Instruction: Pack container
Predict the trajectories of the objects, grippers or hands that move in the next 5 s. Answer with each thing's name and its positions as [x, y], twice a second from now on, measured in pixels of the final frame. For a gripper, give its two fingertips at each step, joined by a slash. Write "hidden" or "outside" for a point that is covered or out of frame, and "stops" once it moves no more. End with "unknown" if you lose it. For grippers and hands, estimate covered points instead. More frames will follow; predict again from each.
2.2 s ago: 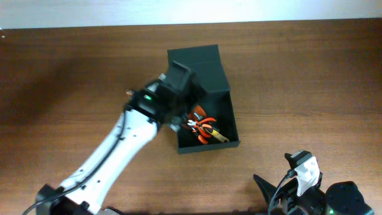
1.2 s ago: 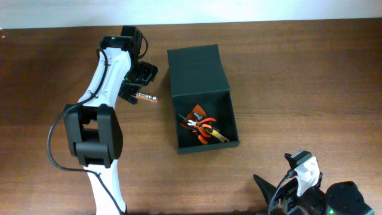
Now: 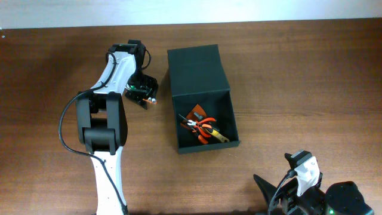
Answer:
orange socket rail: [141, 97] [141, 97] [144, 88] hidden hidden hidden hidden [215, 112] stops
robot's left gripper: [146, 107]/[152, 99] [148, 105]/[150, 102] [151, 95]/[153, 93] [194, 90]/[196, 87] [226, 125]/[228, 122] [224, 124]/[225, 121] [219, 125]/[224, 115] [198, 104]/[219, 93] [156, 91]/[188, 89] [147, 102]/[177, 113] [147, 103]/[176, 116]
robot's right gripper: [255, 176]/[283, 156] [255, 176]/[283, 156] [255, 176]/[283, 156] [255, 176]/[283, 156] [255, 176]/[283, 156] [255, 176]/[283, 156] [255, 176]/[283, 156] [255, 176]/[283, 156] [255, 176]/[283, 156] [255, 176]/[283, 156] [246, 186]/[269, 160]

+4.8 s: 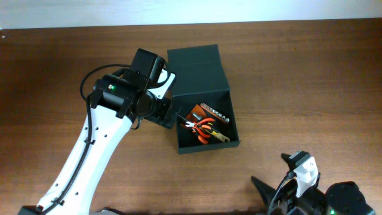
dark green box with hinged lid: [203, 99] [203, 99] [203, 99] [203, 99] [203, 99] [203, 99] [203, 99] [204, 99] [205, 97] [204, 95] [204, 91]
robot's left gripper: [146, 103]/[176, 116] [151, 107]/[181, 119] [152, 92]/[179, 101] [142, 80]/[142, 80] [153, 88]/[153, 88] [163, 90]/[163, 90] [168, 92]/[168, 92] [173, 87]/[173, 87] [174, 79]/[174, 79] [175, 75]/[175, 75] [178, 75]/[178, 75]
robot's right gripper: [252, 178]/[278, 157] [243, 174]/[267, 148] [231, 97]/[257, 87] [259, 72]/[259, 72] [250, 84]/[250, 84] [240, 91]/[240, 91] [235, 89]/[235, 89] [230, 84]/[230, 84] [228, 79]/[228, 79] [226, 77]/[226, 77] [228, 74]/[228, 74]

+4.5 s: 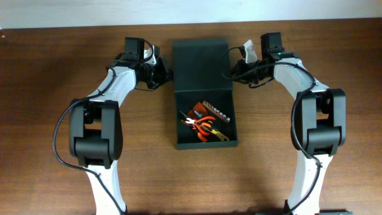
dark green box with hinged lid: [204, 95] [204, 91] [203, 87] [204, 96] [205, 112] [205, 122] stops
robot's left gripper: [175, 75]/[175, 75] [178, 75]/[178, 75] [178, 76]/[178, 76] [177, 75]/[177, 75] [176, 83]/[176, 83] [163, 92]/[177, 89] [147, 94]/[173, 96] [119, 124]/[153, 132] [117, 148]/[151, 157] [117, 149]/[151, 157] [95, 136]/[133, 138]
robot's right gripper: [226, 77]/[226, 77] [228, 74]/[228, 74] [229, 76]/[229, 76] [232, 73]/[232, 73] [240, 90]/[240, 90] [248, 93]/[257, 90] [245, 111]/[268, 100] [260, 165]/[285, 138] [259, 185]/[283, 158] stops

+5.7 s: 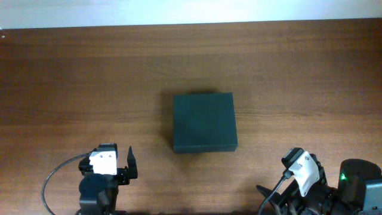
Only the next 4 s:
robot's right gripper: [259, 185]/[283, 158] [259, 185]/[283, 158] [259, 185]/[283, 158] [259, 185]/[283, 158] [259, 185]/[283, 158] [262, 154]/[293, 133] [266, 151]/[296, 147] [262, 155]/[290, 154] [262, 156]/[290, 154]

